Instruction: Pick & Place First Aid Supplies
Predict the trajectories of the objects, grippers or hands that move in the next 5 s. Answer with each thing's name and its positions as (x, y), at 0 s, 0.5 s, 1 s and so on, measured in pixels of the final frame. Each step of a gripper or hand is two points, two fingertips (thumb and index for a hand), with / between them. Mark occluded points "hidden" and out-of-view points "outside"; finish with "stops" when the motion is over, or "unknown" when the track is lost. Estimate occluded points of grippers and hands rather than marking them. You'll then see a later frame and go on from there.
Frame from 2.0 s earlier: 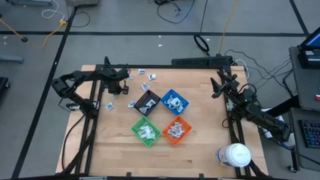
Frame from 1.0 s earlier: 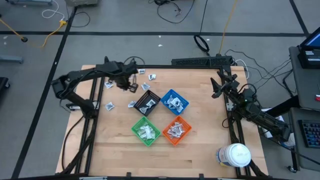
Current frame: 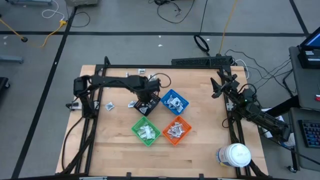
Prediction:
robot's left gripper: (147, 102)/(147, 102) (147, 105)/(149, 106) (145, 99)/(150, 103) (138, 97)/(141, 103) (128, 100)/(129, 107) (131, 100)/(131, 107) (132, 102)/(133, 108) (132, 104)/(132, 104) (127, 99)/(127, 99) (125, 98)/(125, 98) (144, 100)/(144, 100)

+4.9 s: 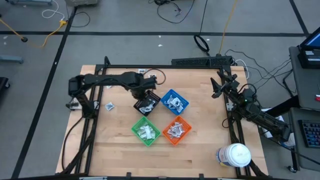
small white packet: hidden hidden hidden hidden (146, 87) (146, 87) hidden hidden hidden hidden (146, 105)
robot's left gripper: (141, 98)/(141, 98) (146, 105)/(147, 106) (148, 102)/(152, 106) (147, 91)/(150, 97) (141, 79)/(144, 84) (143, 83)/(145, 87) (146, 85)/(147, 86) (144, 81)/(144, 81) (146, 92)/(146, 92) (147, 101)/(147, 101) (146, 101)/(148, 105)

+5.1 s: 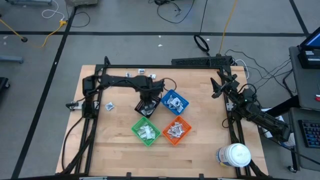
small white packet: (152, 77) hidden (152, 77) (152, 77) (152, 77) hidden hidden hidden hidden hidden (150, 105)
robot's left gripper: (146, 98)/(147, 104) (148, 89)/(146, 96) (147, 73)/(147, 80) (149, 73)/(149, 80) (151, 71)/(152, 78) (152, 78)/(152, 79) (147, 75)/(147, 76) (150, 89)/(150, 90) (149, 100)/(149, 100) (149, 102)/(150, 104) (149, 90)/(151, 98)

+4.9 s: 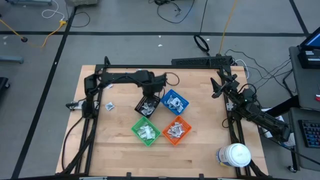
human hand: outside outside (99, 179)/(92, 176) (104, 179)/(97, 174) (115, 178)/(106, 170) (117, 178)/(109, 170) (120, 178)/(112, 170) (116, 179)/(109, 173) (117, 179)/(112, 177) outside outside
robot's left gripper: (148, 94)/(151, 101) (144, 73)/(147, 82) (130, 63)/(138, 69) (134, 61)/(141, 66) (137, 66)/(144, 71) (142, 70)/(147, 76) (142, 72)/(143, 74) (140, 74)/(140, 74) (139, 71)/(139, 71) (149, 90)/(149, 91) (150, 101)/(150, 101)

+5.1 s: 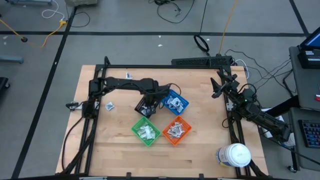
robot's left gripper: (149, 104)/(149, 104) (147, 101)/(149, 106) (142, 84)/(149, 89) (134, 75)/(142, 77) (123, 70)/(131, 70) (124, 75)/(132, 76) (127, 76)/(131, 76) (130, 75)/(130, 75) (127, 73)/(127, 73) (136, 82)/(136, 82) (142, 96)/(142, 96)

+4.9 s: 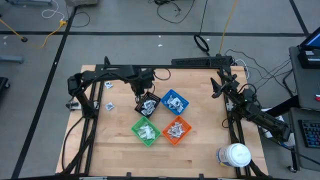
robot's left gripper: (141, 93)/(141, 93) (148, 102)/(148, 102) (148, 101)/(149, 103) (144, 93)/(149, 99) (138, 86)/(146, 87) (116, 87)/(125, 86) (105, 86)/(112, 84) (106, 85)/(113, 82) (103, 86)/(109, 83) (111, 83)/(111, 83) (112, 81)/(113, 81)

